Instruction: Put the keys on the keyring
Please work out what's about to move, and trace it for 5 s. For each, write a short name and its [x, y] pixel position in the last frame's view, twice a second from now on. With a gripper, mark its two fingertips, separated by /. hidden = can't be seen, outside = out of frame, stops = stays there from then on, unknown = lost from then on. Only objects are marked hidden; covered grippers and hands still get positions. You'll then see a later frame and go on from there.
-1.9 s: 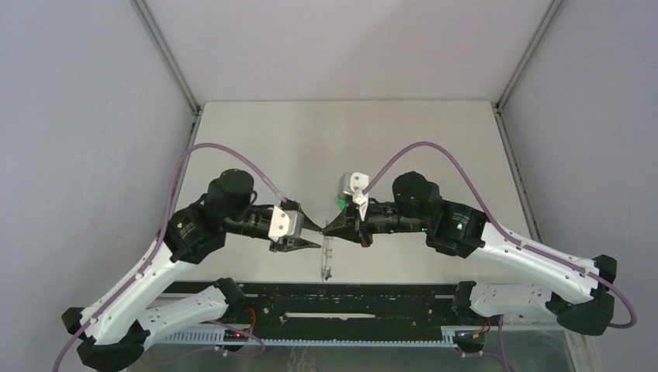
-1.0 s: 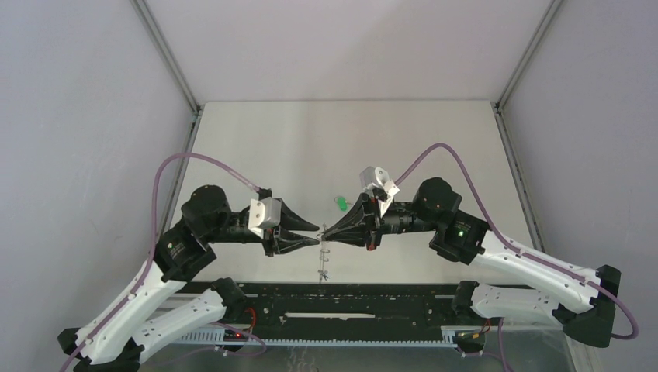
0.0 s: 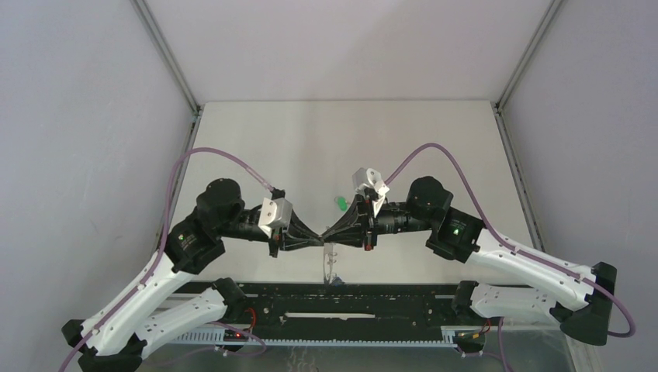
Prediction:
metal keyring plate: [329, 257] [323, 253] [317, 249] [312, 253] stops
key with blue tag: [336, 281] [330, 279] [324, 278] [318, 283] [311, 273] [312, 278] [315, 278] [314, 268] [311, 266] [313, 272] [313, 277]
robot's left gripper: [324, 242]/[324, 242] [323, 239]/[323, 239] [315, 233]/[315, 233] [302, 235]/[302, 235] stops
robot's right gripper: [321, 237]/[321, 237] [322, 237]/[322, 231] [344, 191]/[363, 171] [341, 200]/[359, 194] [331, 188]/[338, 182] [335, 202]/[342, 195] [336, 201]/[341, 196] [338, 200]/[338, 200] [337, 195]/[339, 192] [333, 198]/[339, 192] [334, 199]/[338, 195]

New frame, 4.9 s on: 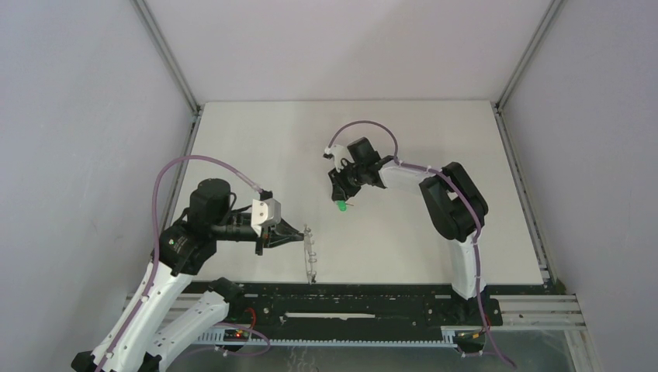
key with green tag: [342, 203] [337, 208] [336, 209] [336, 210] [335, 211] [333, 213] [334, 215] [334, 217] [336, 222] [342, 231] [347, 242]
robot's right gripper: [333, 198]/[337, 194] [335, 200]/[336, 200] [337, 201]/[337, 201] [333, 200]/[338, 195] [330, 204]/[335, 199] [332, 203]/[332, 203] [332, 208]/[336, 204] [324, 212]/[329, 206] [334, 207]/[334, 207] [345, 216]/[345, 216] [342, 234]/[342, 234]

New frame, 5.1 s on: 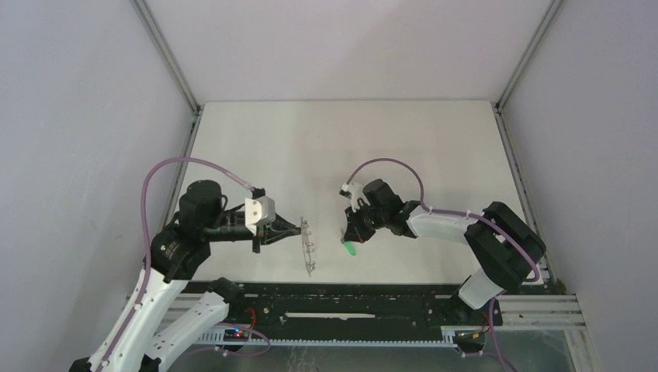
robot's right gripper: [344, 238]/[344, 238] [342, 249]/[359, 234] [348, 227]/[366, 214] [350, 245]/[361, 238] [344, 253]/[355, 244] [344, 255]/[350, 250] [347, 253]/[355, 245] [346, 254]/[356, 242] [345, 250]/[348, 247] stops

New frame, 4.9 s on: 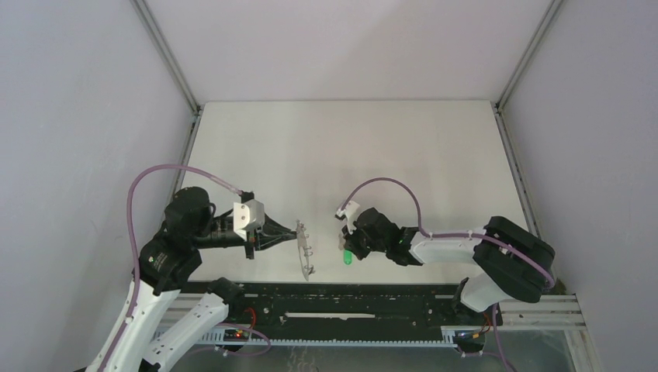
metal keyring plate: [302, 250] [303, 253] [309, 256] [315, 258] [317, 259] stops
key with green tag: [347, 254] [343, 244] [335, 244] [329, 244] stops
key with blue tag: [311, 270] [311, 273] [315, 276] [319, 278] [320, 280] stops
robot's left gripper: [297, 234]/[297, 234] [298, 238]/[298, 238] [305, 248]/[305, 248] [311, 249]/[311, 249] [317, 246]/[317, 246] stops
robot's right gripper: [345, 246]/[345, 246] [343, 238]/[343, 238] [331, 246]/[331, 246] [326, 242]/[326, 242] [327, 249]/[327, 249] stops

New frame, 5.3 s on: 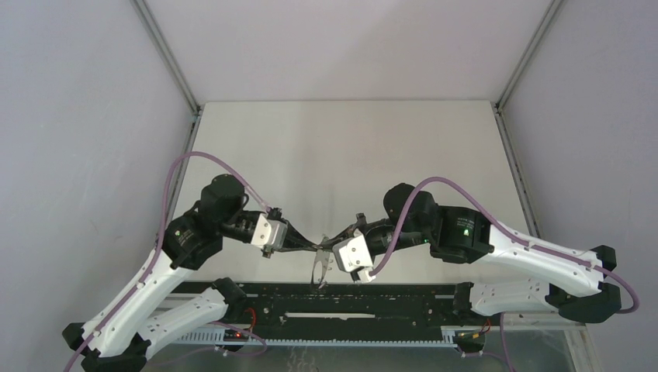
metal keyring plate: [322, 261] [321, 261] [321, 261] [321, 261] [321, 261] [323, 256] [331, 241] [332, 245] [333, 249] [331, 251] [330, 254]
key with green tag: [325, 247] [324, 246] [324, 246] [326, 246] [325, 248] [323, 240] [319, 217] [318, 219] [317, 222] [316, 225] [314, 228]
key with blue tag: [322, 285] [322, 284] [322, 284] [322, 284] [322, 285] [327, 278] [340, 258] [342, 263] [344, 269] [342, 272] [343, 281]
robot's left gripper: [318, 249]/[318, 249] [318, 249]/[318, 249] [318, 249]/[318, 249] [318, 250]/[318, 250] [318, 251]/[318, 251] [318, 252]/[318, 252] [324, 223]/[324, 223] [322, 214]/[322, 214] [325, 224]/[325, 224] [323, 230]/[323, 230] [320, 235]/[320, 235]
robot's right gripper: [320, 248]/[320, 248] [319, 246]/[319, 246] [319, 243]/[319, 243] [322, 244]/[322, 244] [317, 243]/[317, 243] [311, 240]/[311, 240] [304, 213]/[304, 213] [298, 208]/[298, 207] [303, 220]/[297, 208] [301, 226]/[295, 211] [300, 232]/[291, 213]

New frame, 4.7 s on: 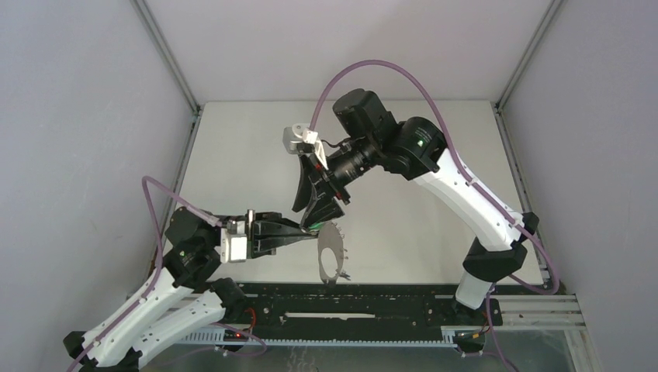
metal keyring plate: [330, 253] [330, 255] [329, 255] [328, 256] [326, 250] [321, 241] [318, 233] [319, 225] [312, 226] [312, 229] [316, 234]
key with green tag: [315, 227] [314, 229] [311, 231] [308, 233] [304, 230] [294, 215] [291, 206] [296, 205] [295, 202] [298, 203] [303, 205]
key with blue tag: [344, 275] [342, 286] [341, 285] [340, 285] [341, 277] [334, 270] [330, 264] [331, 257] [317, 258] [313, 261] [317, 268]
robot's left gripper: [321, 232]/[321, 232] [320, 235]/[320, 235] [319, 238]/[319, 238] [317, 237]/[317, 237] [316, 226]/[316, 226] [314, 215]/[314, 215] [314, 209]/[314, 209] [313, 200]/[313, 200] [311, 197]/[311, 197] [315, 199]/[315, 199] [317, 206]/[317, 206]
robot's right gripper: [300, 229]/[293, 212] [299, 232]/[291, 215] [297, 236]/[286, 214] [294, 236]/[286, 215] [293, 230]/[290, 215] [289, 229]/[286, 216] [289, 219]/[289, 211] [292, 200]/[294, 197] [292, 196]/[294, 194] [293, 195]/[296, 194] [306, 172]/[309, 162]

